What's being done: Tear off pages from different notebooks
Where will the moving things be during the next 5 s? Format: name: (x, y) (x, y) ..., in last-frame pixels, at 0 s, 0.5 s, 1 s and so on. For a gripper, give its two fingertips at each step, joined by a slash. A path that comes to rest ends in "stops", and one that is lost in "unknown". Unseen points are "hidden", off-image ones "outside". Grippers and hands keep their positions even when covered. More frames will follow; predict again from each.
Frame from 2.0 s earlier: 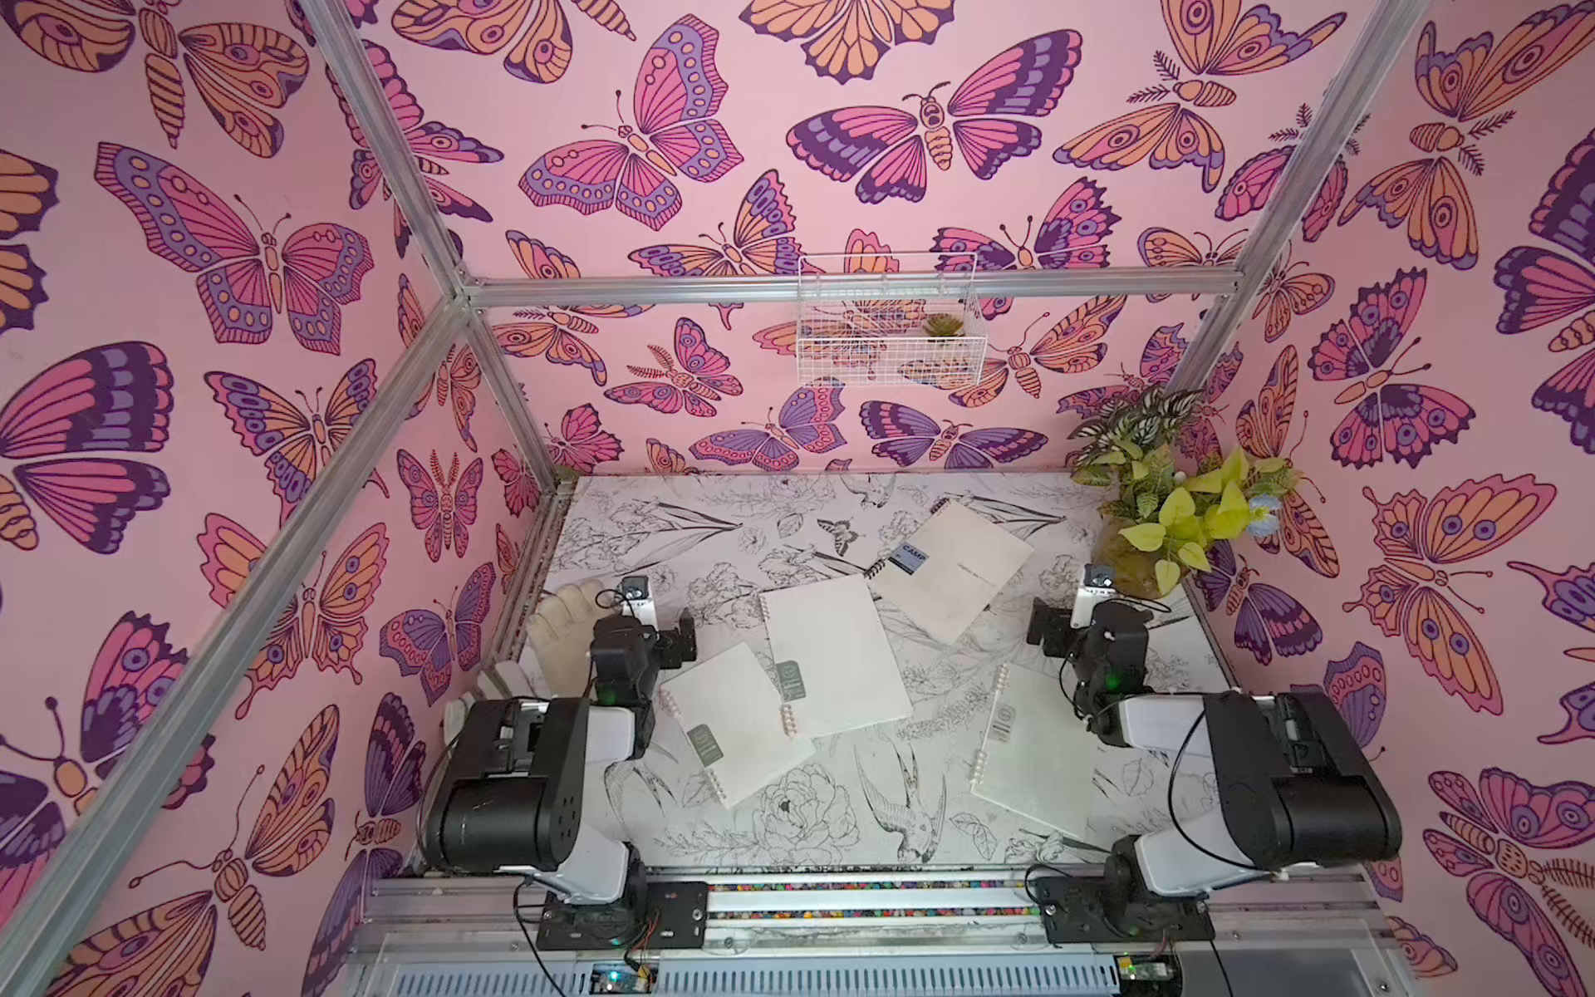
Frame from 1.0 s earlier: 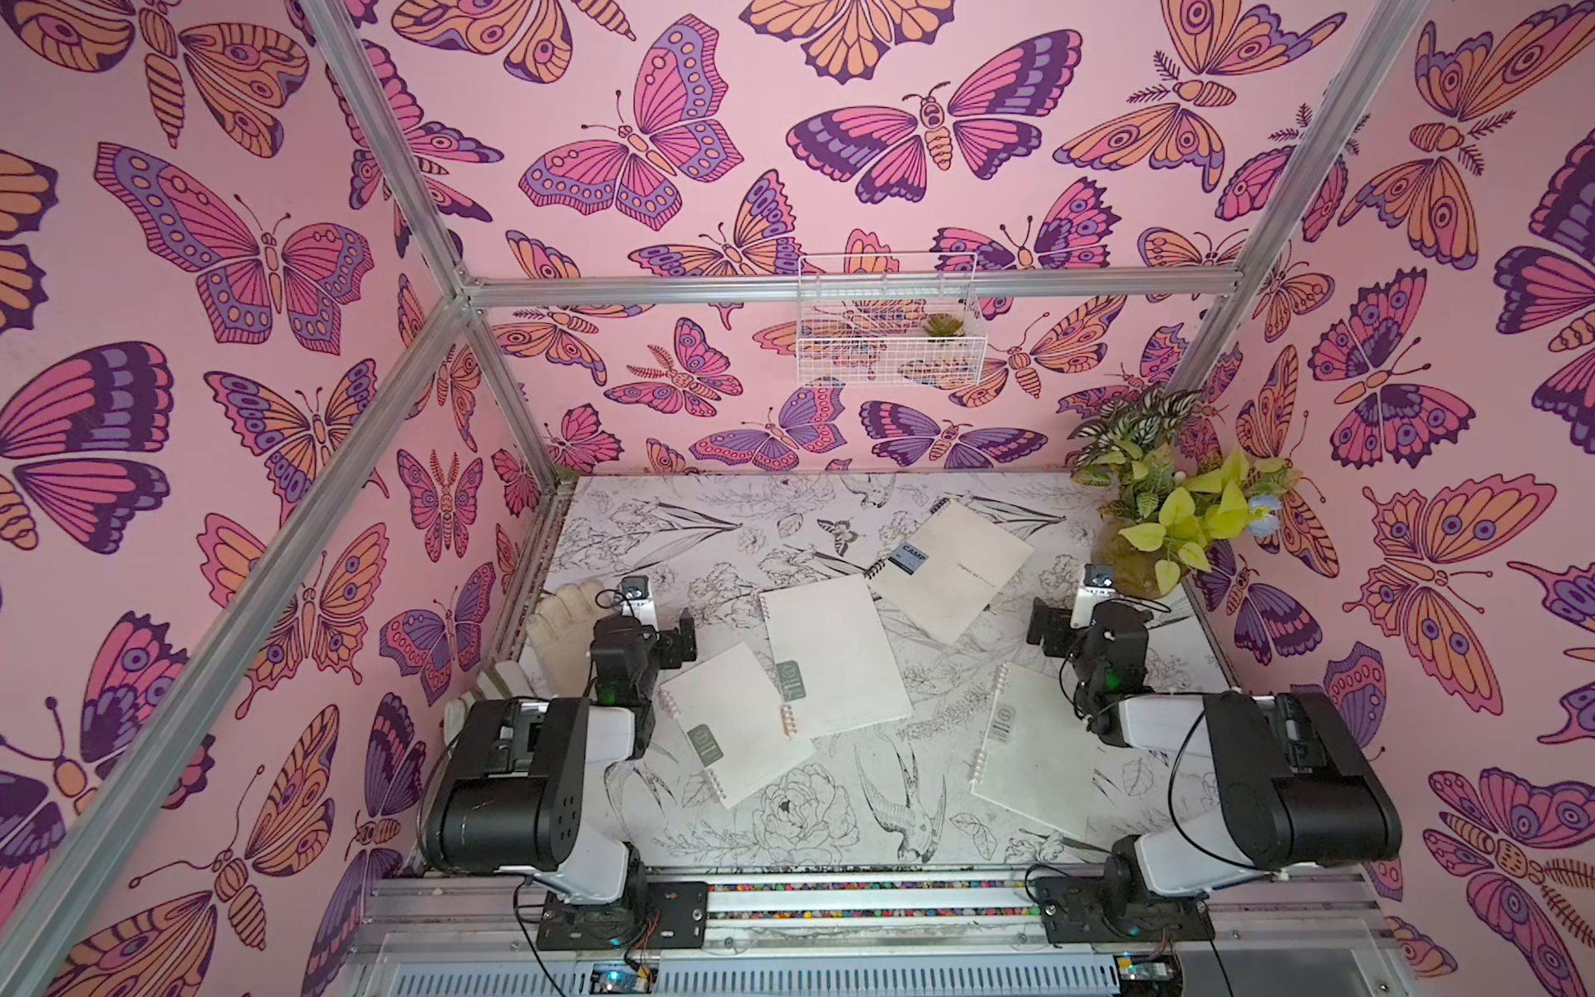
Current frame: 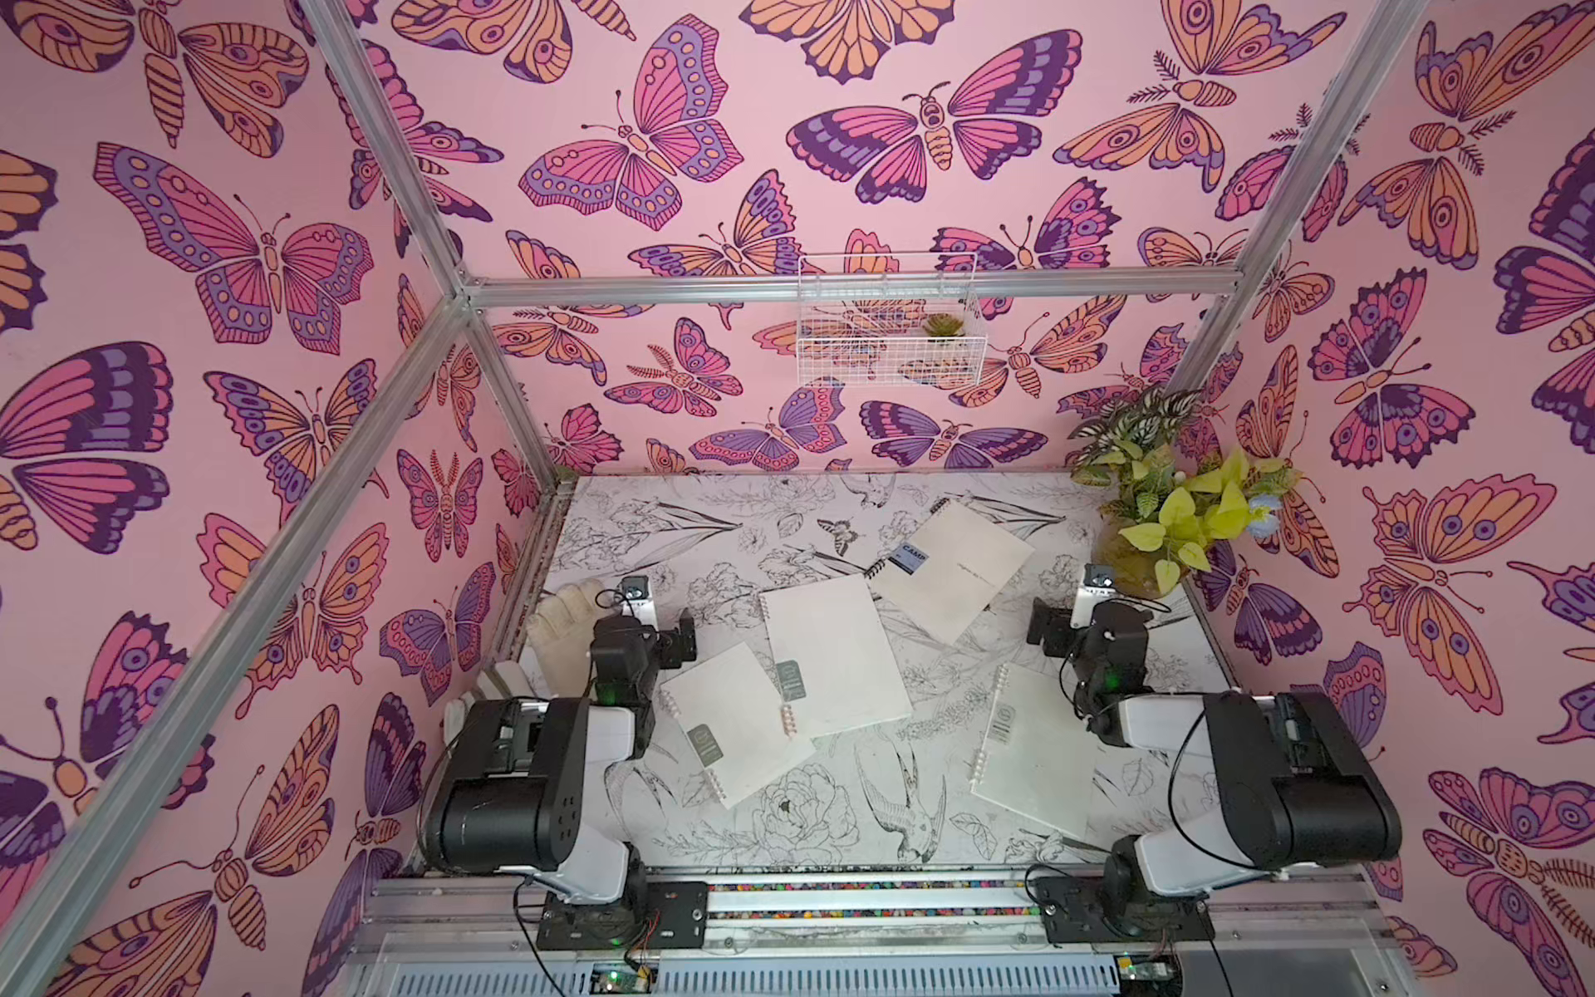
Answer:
robot's left gripper: (627, 613)/(687, 612) (627, 613)/(687, 612) (617, 583)/(679, 568) (703, 631)/(756, 616) (739, 650)/(789, 640) (779, 646)/(822, 634) (794, 637)/(835, 624) (790, 638)/(831, 625) (789, 647)/(830, 632) (752, 650)/(797, 626) (699, 672)/(751, 644)
robot's right gripper: (1036, 602)/(1097, 606) (1036, 602)/(1097, 606) (1051, 556)/(1108, 575) (888, 654)/(941, 639) (862, 726)/(909, 695) (873, 687)/(914, 678) (888, 684)/(912, 680) (883, 674)/(902, 672) (868, 654)/(881, 652) (881, 652)/(890, 651) (916, 653)/(918, 653)

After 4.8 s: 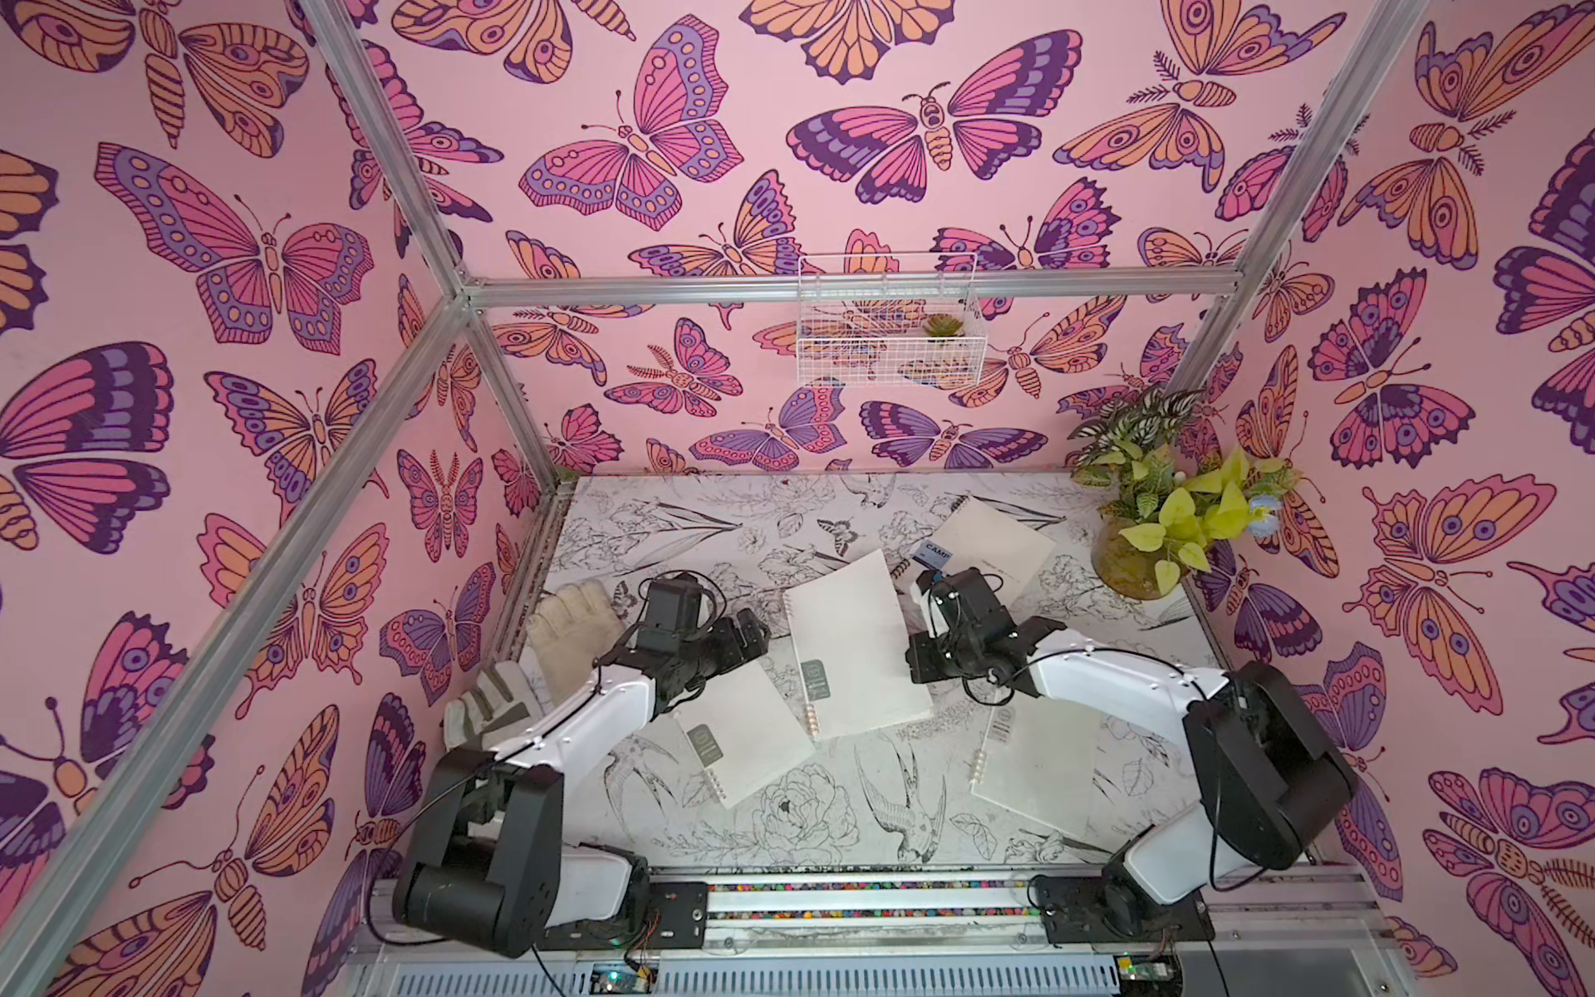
large white spiral notebook: (857, 648) (828, 660) (812, 678) (792, 687) (778, 685) (790, 683) (795, 661) stops
cream notebook page: (862, 658) (833, 674) (822, 686) (821, 690) (827, 689) (847, 686) (848, 662) stops
robot's left gripper: (719, 657)/(768, 631) (723, 651)/(769, 623) (735, 601)/(770, 571) (695, 600)/(727, 568) (695, 628)/(716, 605) (706, 636)/(714, 625) (701, 621)/(709, 612) stops
robot's right gripper: (907, 657)/(910, 657) (869, 661)/(876, 658) (770, 678)/(788, 664) (714, 728)/(735, 691) (816, 683)/(842, 670) (864, 658)/(891, 656) (876, 650)/(908, 649) (885, 648)/(907, 648) (887, 647)/(910, 644) (887, 650)/(915, 647) (909, 698)/(939, 699)

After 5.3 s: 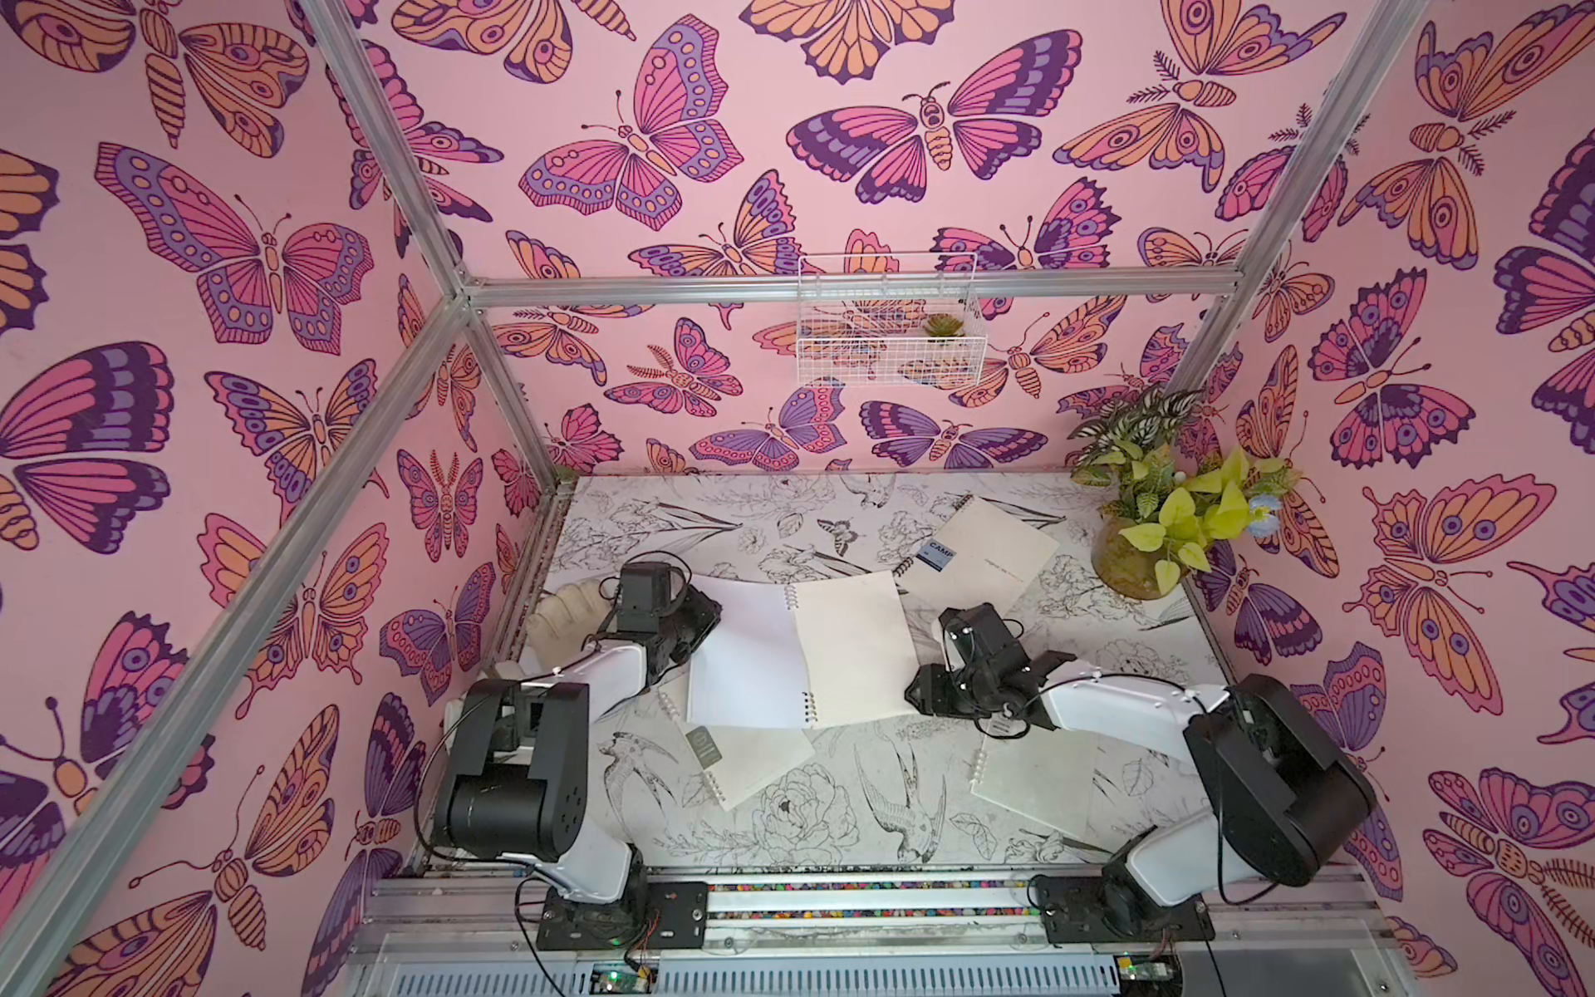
large white spiral notebook: (802, 653) (802, 653) (802, 653) (804, 652) (809, 648) (812, 642) (814, 639) (813, 642) (804, 631) (783, 618) (690, 558)
cream notebook page: (855, 651) (855, 650) (856, 648) (858, 647) (861, 644) (864, 639) (857, 632) (813, 647) (775, 708) (855, 715) (910, 656)
robot's left gripper: (713, 615)/(720, 605) (713, 615)/(720, 605) (713, 614)/(721, 605) (714, 616)/(721, 607) (717, 614)/(728, 599) (722, 609)/(733, 589) (728, 596)/(729, 592) (716, 608)/(716, 606) (704, 608)/(704, 607) (690, 598)/(690, 597) (624, 489)/(625, 488)
robot's right gripper: (906, 696)/(931, 699) (904, 694)/(928, 697) (893, 682)/(916, 685) (885, 672)/(910, 676) (878, 638)/(902, 643) (877, 618)/(887, 620) (861, 595)/(863, 595) (794, 648)/(795, 646) (792, 724)/(792, 722) (866, 693)/(867, 691) (899, 634)/(900, 634)

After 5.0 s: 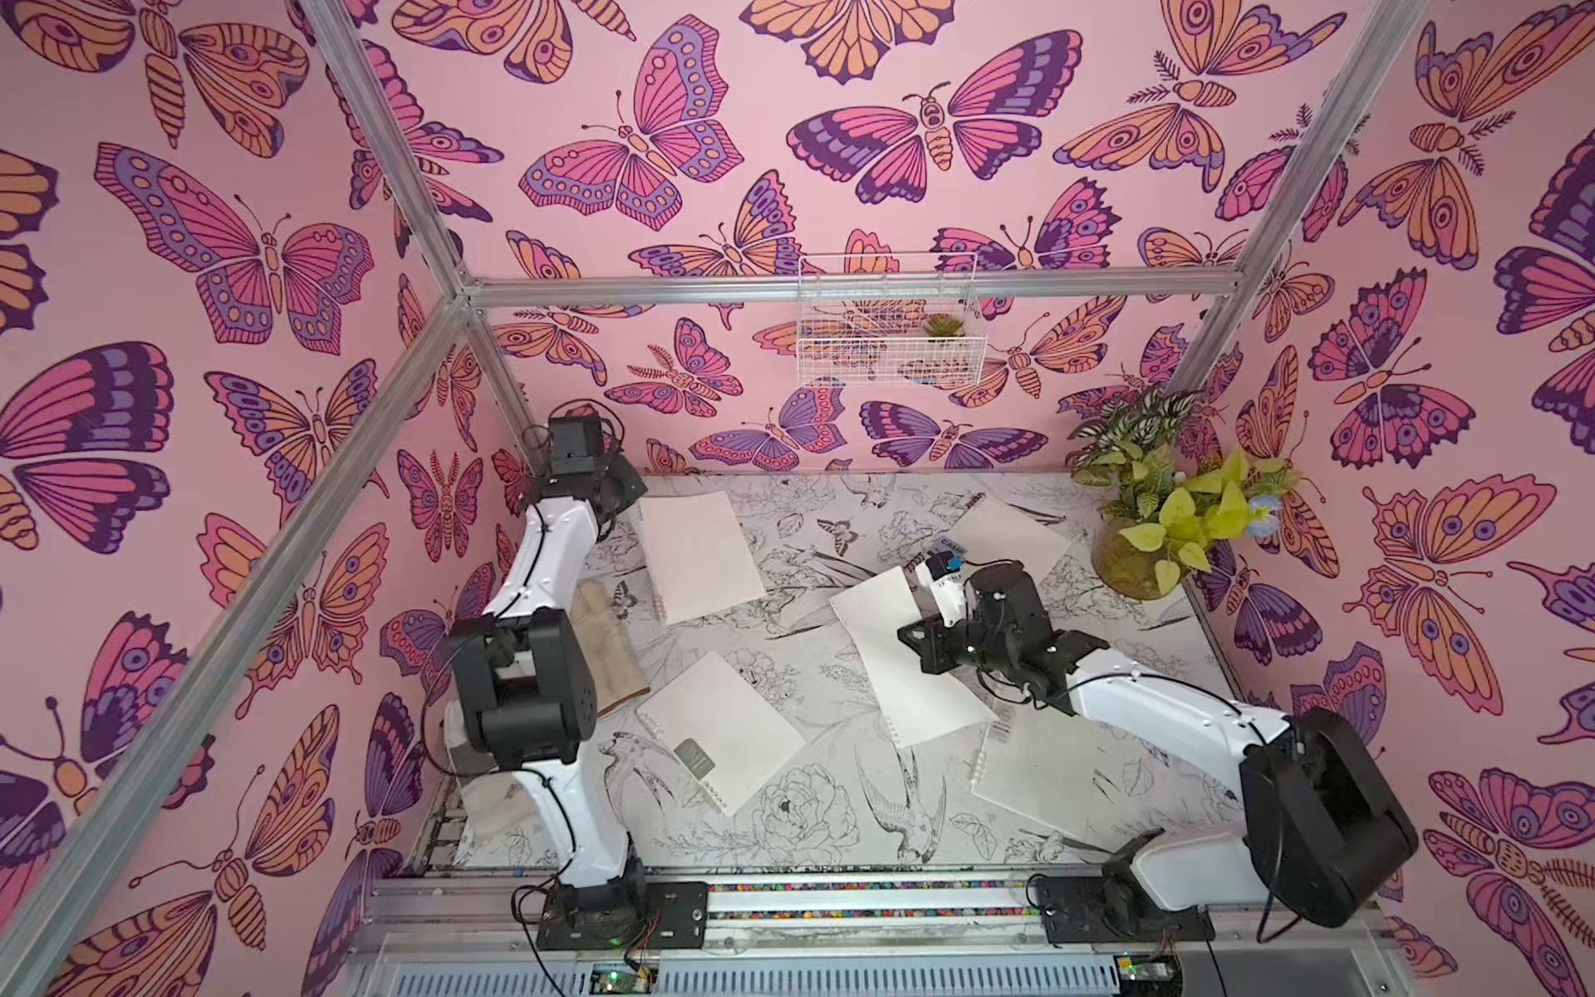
cream notebook page: (910, 656) (887, 643) (859, 617) (828, 566) (820, 558) stops
robot's left gripper: (624, 489)/(625, 488) (651, 497)/(675, 484) (707, 540)/(747, 510) (676, 609)/(728, 583) (723, 603)/(773, 587) (687, 592)/(733, 571) (711, 609)/(760, 589) (696, 600)/(741, 576) (668, 614)/(719, 586) (670, 748)/(728, 719) (677, 757)/(719, 731)
robot's right gripper: (899, 634)/(900, 634) (882, 614)/(884, 613) (872, 598)/(874, 598) (844, 534)/(845, 534) (860, 518)/(908, 519) (863, 603)/(912, 596) (850, 651)/(895, 636) (850, 652)/(895, 636) (841, 678)/(886, 658) (814, 717)/(856, 688) (816, 713)/(858, 686)

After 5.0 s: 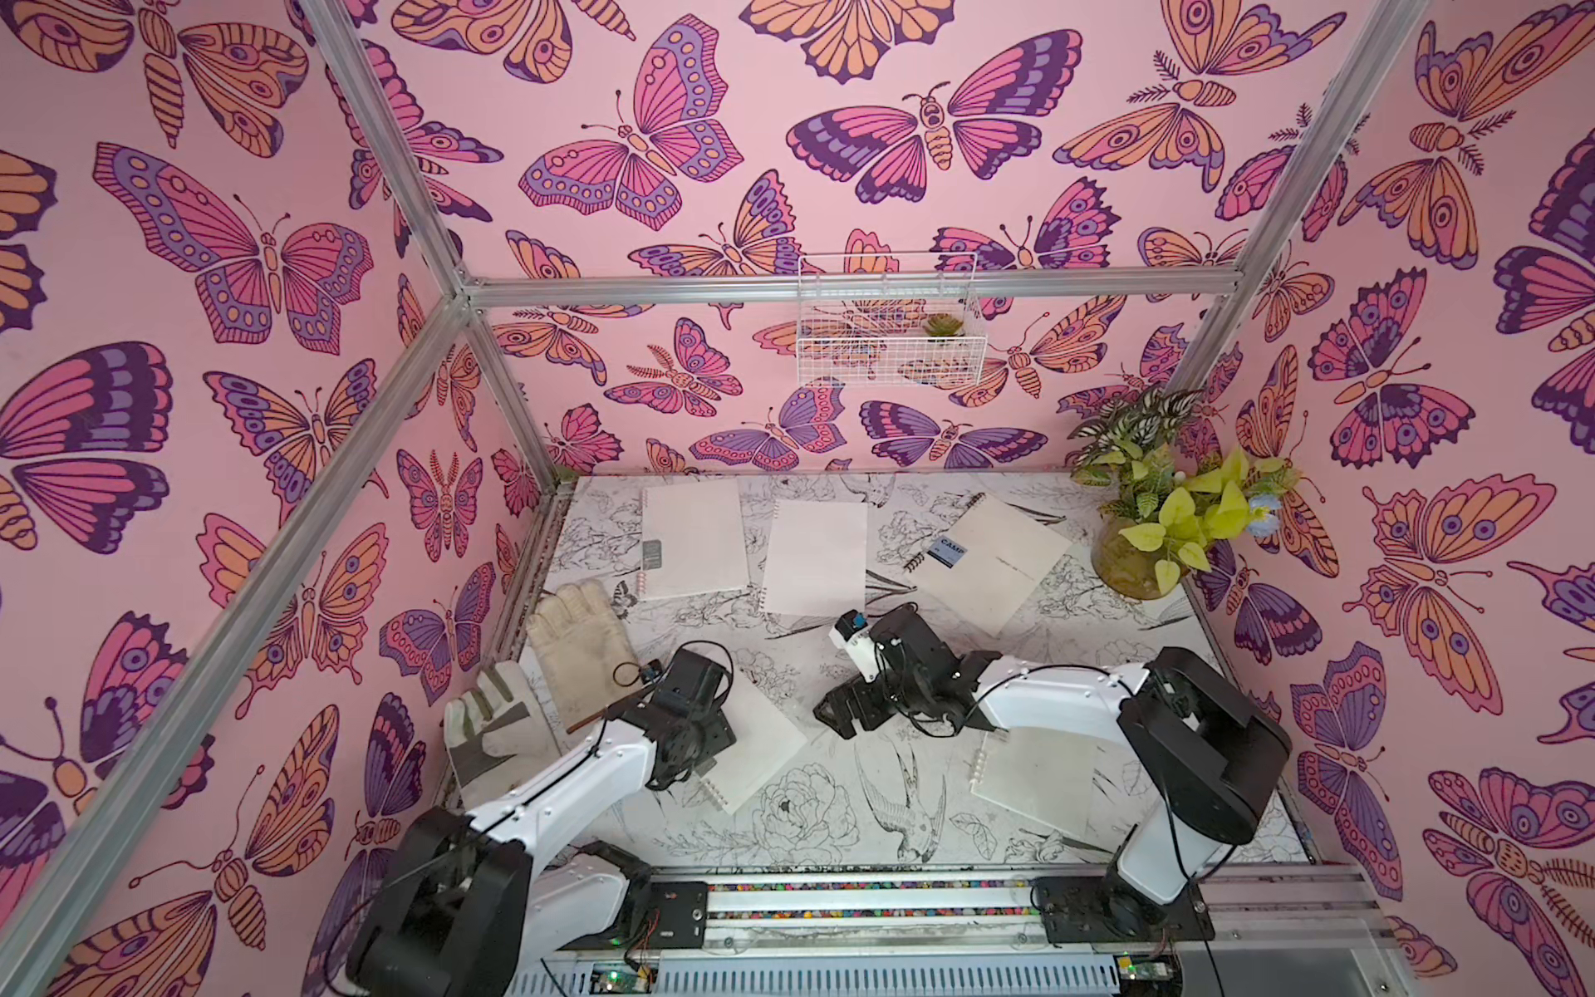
small white spiral notebook: (723, 733) (786, 692) (805, 685) (812, 683) (814, 681) (813, 680) (809, 677) (806, 672) stops
robot's left gripper: (677, 757)/(719, 731) (735, 697)/(781, 679) (754, 684)/(796, 664) (757, 686)/(795, 666) (758, 683)/(793, 664) (762, 681)/(794, 662) (760, 679)/(791, 660) (758, 678)/(788, 658) (761, 678)/(790, 658) (766, 677)/(795, 654) (743, 677)/(777, 641)
robot's right gripper: (816, 713)/(858, 686) (829, 697)/(866, 684) (817, 689)/(849, 682) (828, 678)/(860, 674) (837, 676)/(871, 672) (823, 679)/(854, 676) (824, 676)/(851, 677) (825, 658)/(843, 662) (823, 653)/(837, 656) (808, 660)/(821, 660) (832, 660)/(833, 659)

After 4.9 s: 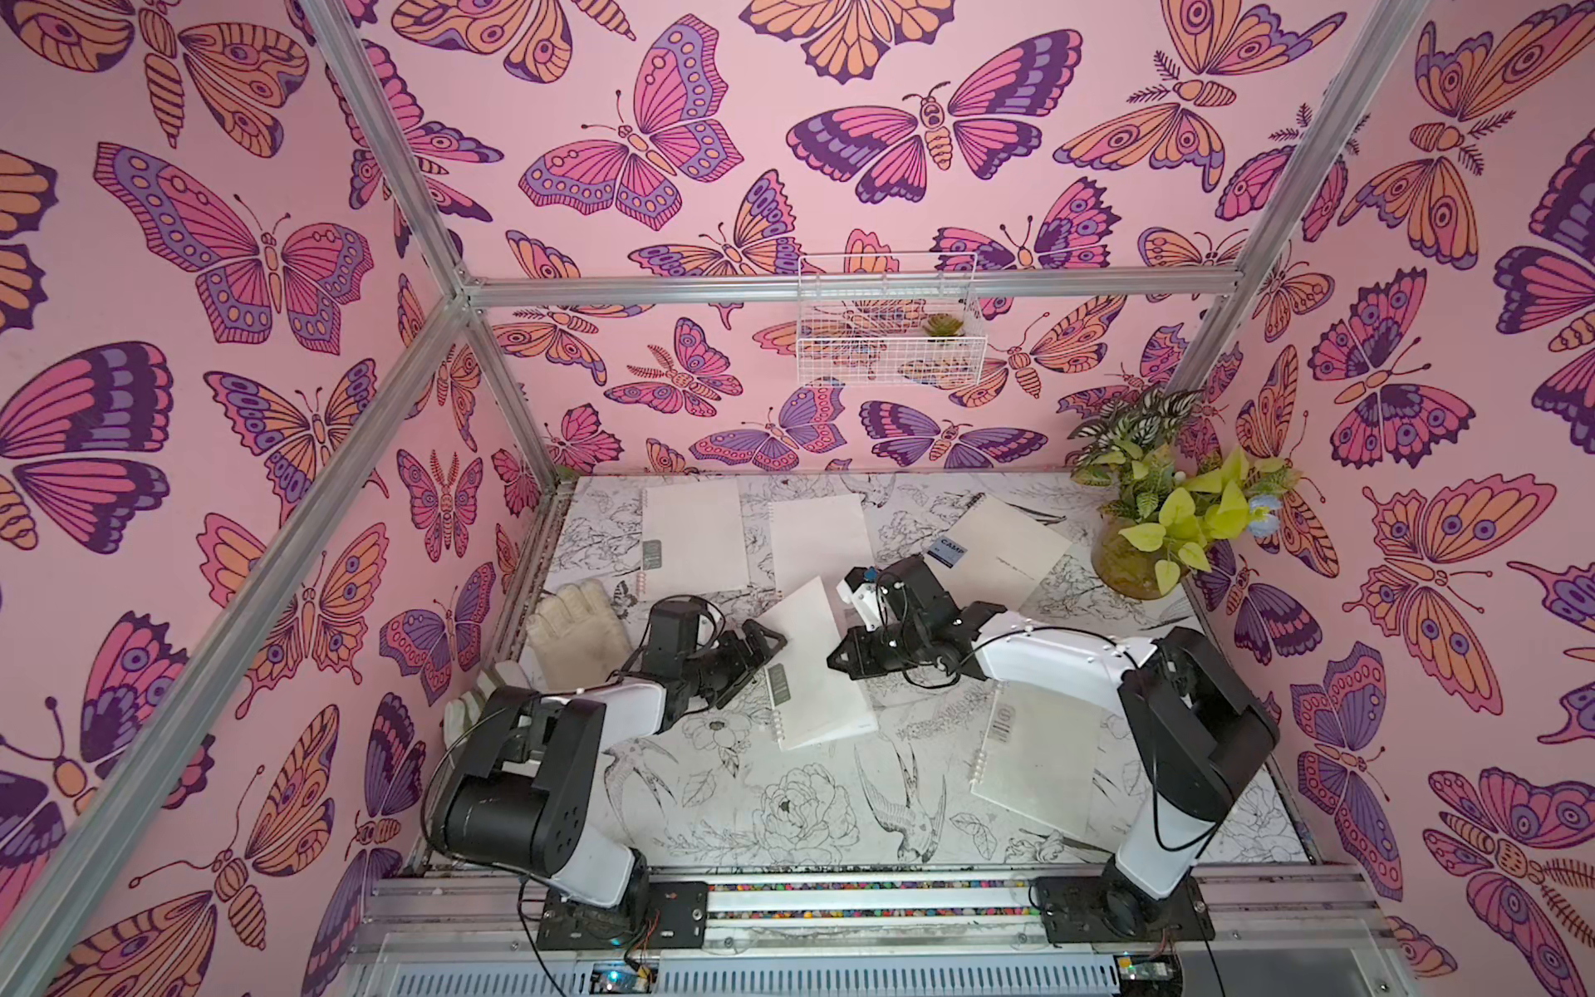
small white spiral notebook: (815, 665) (822, 661) (817, 673) (812, 680) (795, 690) (790, 695) (790, 695) (788, 695) (788, 695) (800, 693) (807, 689)
robot's left gripper: (751, 676)/(785, 641) (737, 647)/(769, 608) (741, 634)/(768, 593) (741, 635)/(768, 594) (720, 653)/(744, 614) (717, 669)/(741, 637) stops
robot's right gripper: (828, 663)/(830, 662) (816, 656)/(819, 654) (807, 659)/(813, 655) (767, 680)/(787, 664) (745, 719)/(765, 700) (840, 674)/(871, 669) (837, 672)/(866, 667) (835, 674)/(865, 668) (815, 684)/(844, 676) (831, 673)/(868, 662) (831, 633)/(871, 621)

